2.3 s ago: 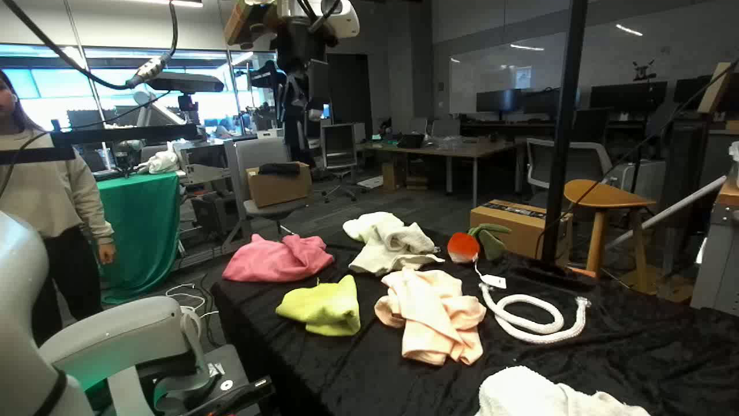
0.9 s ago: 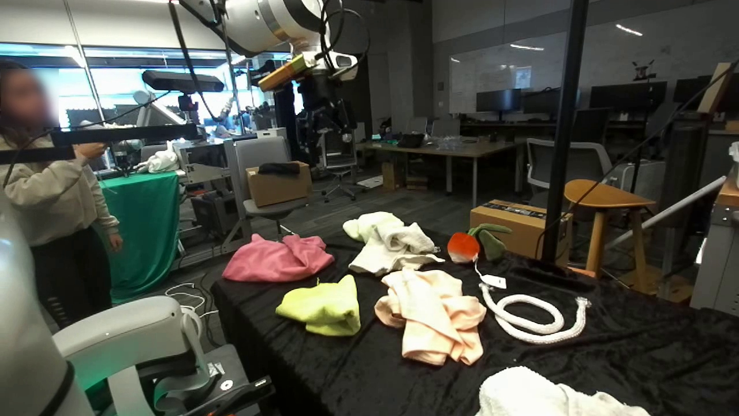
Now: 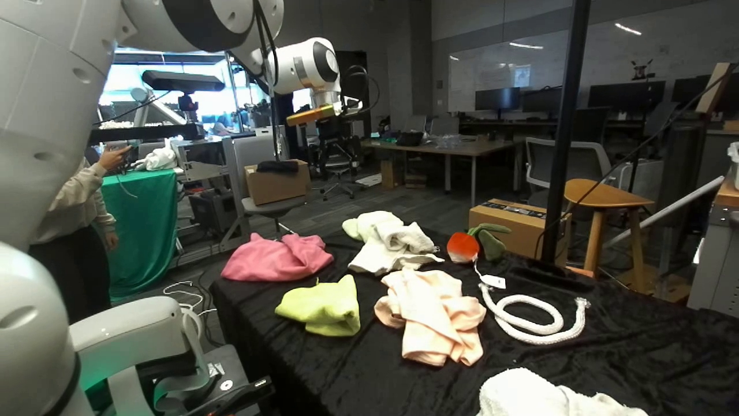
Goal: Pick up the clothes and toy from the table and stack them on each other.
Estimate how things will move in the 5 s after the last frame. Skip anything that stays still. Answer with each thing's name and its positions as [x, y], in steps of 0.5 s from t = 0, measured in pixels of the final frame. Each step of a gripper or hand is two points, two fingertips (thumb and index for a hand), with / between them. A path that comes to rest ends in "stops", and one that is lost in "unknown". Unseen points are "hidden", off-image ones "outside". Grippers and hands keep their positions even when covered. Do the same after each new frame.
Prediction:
pale green towel: [373, 228] [373, 228] [373, 228] [373, 228] [373, 228] [373, 227] [372, 227] [372, 226] [373, 219] [395, 196] [427, 171]
human hand on the left: [117, 150]/[131, 148] [118, 164]/[130, 160] [126, 176]/[136, 173] [130, 181]/[140, 178] [132, 184]/[142, 182] [134, 186]/[143, 185] outside outside outside outside outside
gripper: [354, 176]/[327, 180] [349, 187]/[323, 189] [359, 203]/[334, 203] [369, 216]/[346, 216] [378, 221]/[356, 221] [386, 225]/[364, 225] [385, 228]/[371, 227] [379, 228]/[377, 228] [378, 216]/[376, 216] [390, 174]/[388, 174] [420, 140]/[418, 141]

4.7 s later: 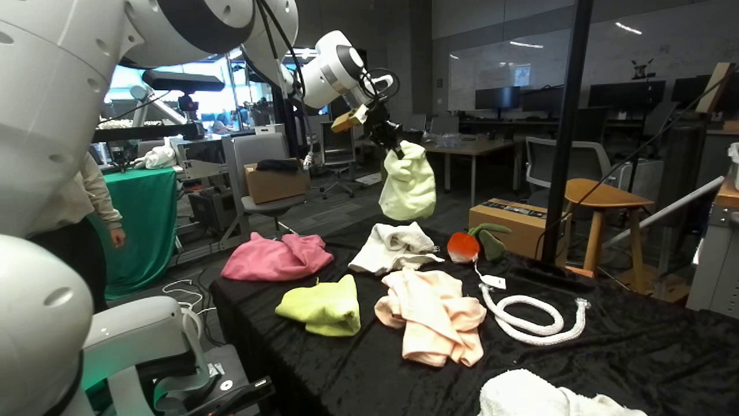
pale green towel: [408, 184] [444, 161] [482, 174] [533, 213] [540, 247] [535, 309] [533, 322] stops
human hand on the left: outside outside [6, 166]/[14, 172] [15, 172]/[23, 180] [19, 173]/[28, 181] [48, 171]/[64, 171] [85, 175]/[101, 173] [106, 186]/[123, 183] [113, 200]/[130, 197] [117, 213]/[134, 211] [117, 220]/[134, 217]
human hand on the right: [114, 244]/[119, 247] [110, 247]/[114, 251] [107, 250]/[113, 253] [104, 250]/[109, 253] [104, 251]/[109, 254] [100, 252]/[106, 255] [97, 251]/[102, 255] stops
gripper: [402, 157]/[401, 157] [439, 130]/[437, 130] [472, 139]/[471, 139] [525, 172]/[523, 172] [540, 190]/[536, 189] [520, 186]/[505, 184] [468, 190]/[448, 188] [454, 194]/[430, 193] [454, 207]/[428, 202] [454, 224]/[429, 216] [454, 237]/[430, 226]

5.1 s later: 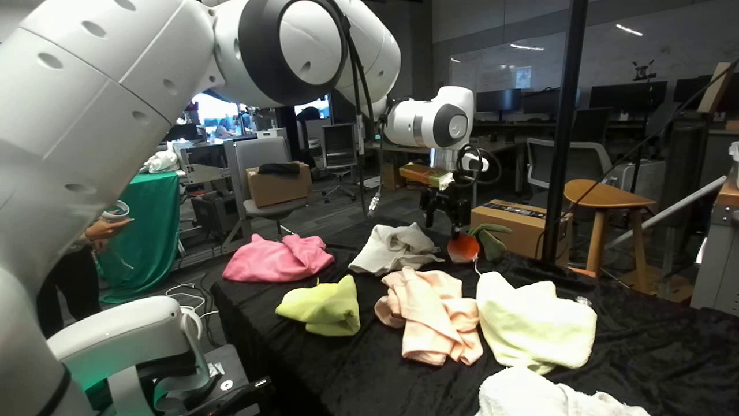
red plush radish with green leaves: [476, 244] [476, 244] [476, 245] [488, 248] [506, 252] [524, 256] [535, 269] [521, 271] [463, 249] [452, 260] [462, 276]
human hand on the left: [117, 222]/[134, 218] [115, 225]/[131, 222] [114, 225]/[129, 223] outside outside outside outside outside [8, 181]/[21, 187] [7, 183]/[18, 189] outside
gripper: [455, 240]/[430, 229] [457, 247]/[433, 235] [458, 253]/[441, 245] [460, 250]/[457, 249] [476, 254]/[474, 253] [507, 258]/[505, 257] [527, 267]/[526, 267] [490, 271]/[489, 271] [428, 236]/[427, 236] [417, 246]/[415, 245] [428, 257]/[414, 250]

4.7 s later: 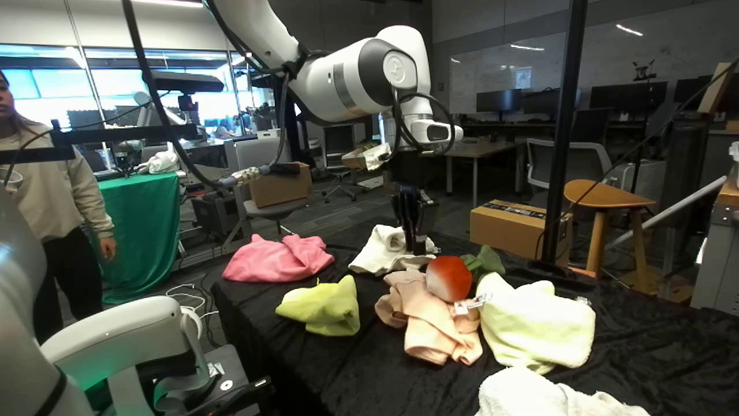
white terry towel: [551, 401] [551, 401] [551, 401] [551, 401] [551, 401] [551, 401] [554, 403] [557, 406] [552, 403] [537, 383] [509, 331]
human hand on the right: [104, 254]/[109, 259] [102, 254]/[107, 258] [101, 254]/[106, 258] [92, 253]/[98, 257] [86, 254]/[92, 257] stops
gripper: [421, 254]/[414, 250] [437, 257]/[418, 246] [451, 278]/[434, 257] [458, 341]/[444, 302] [477, 402]/[456, 348] outside/[473, 376] outside/[511, 390] outside/[522, 412] outside [535, 395]/[530, 387] [512, 291]/[506, 287]

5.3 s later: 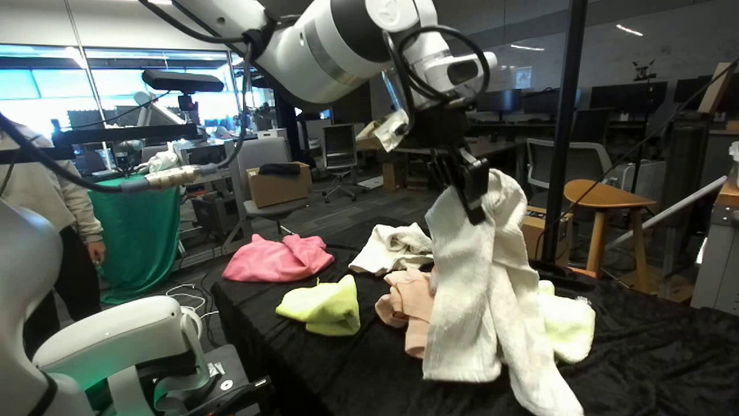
white terry towel: [491, 297] [453, 239] [447, 263] [448, 292] stops
human hand on the left: outside [13, 137]/[29, 140] [8, 164]/[21, 168] [38, 163]/[55, 166] [76, 167]/[93, 166] [102, 173]/[118, 171] [115, 184]/[130, 182] [117, 196]/[133, 194] [115, 205]/[130, 203] [111, 209]/[125, 208] outside
human hand on the right: [90, 259]/[95, 263] [94, 259]/[98, 263] [94, 259]/[98, 263] [94, 259]/[98, 263] [92, 258]/[97, 263] [94, 257]/[98, 261] [97, 255]/[101, 259] [99, 254]/[103, 258] [99, 253]/[104, 257] [100, 252]/[104, 256] [106, 250]/[112, 254]
gripper: [480, 222]/[475, 220] [444, 168]/[439, 168] [444, 179]/[436, 180] [452, 176]/[427, 178] [416, 184]/[391, 186] [389, 204]/[363, 206] [389, 212]/[365, 213] [400, 226]/[375, 226] [414, 239]/[390, 239] [422, 246]/[399, 246] [416, 247]/[406, 246]

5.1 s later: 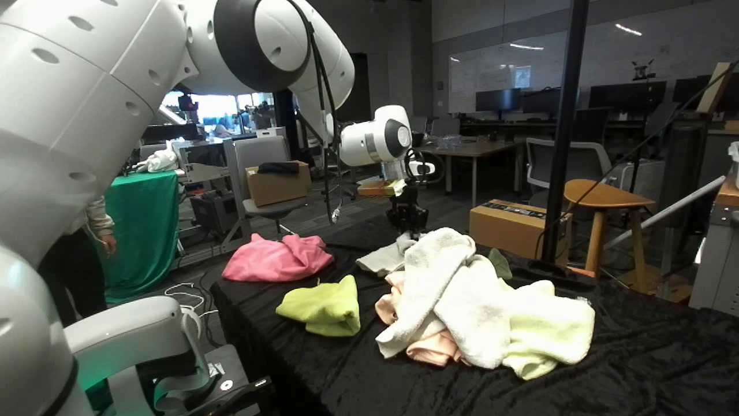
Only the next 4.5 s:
white terry towel: [448, 298] [448, 298] [448, 298] [448, 301] [449, 307] [452, 322] stops
off-white waffle cloth: [401, 254] [417, 227] [433, 200] [434, 224] [434, 255] [441, 277] [441, 276] [440, 271] stops
gripper: [417, 245]/[408, 244] [425, 214]/[418, 214] [442, 176]/[435, 176] [449, 192]/[443, 192] [442, 250]/[437, 248] [453, 276]/[449, 274] [455, 275]/[449, 271] [458, 243]/[444, 237] [436, 218]/[423, 210] [378, 236]/[368, 223]

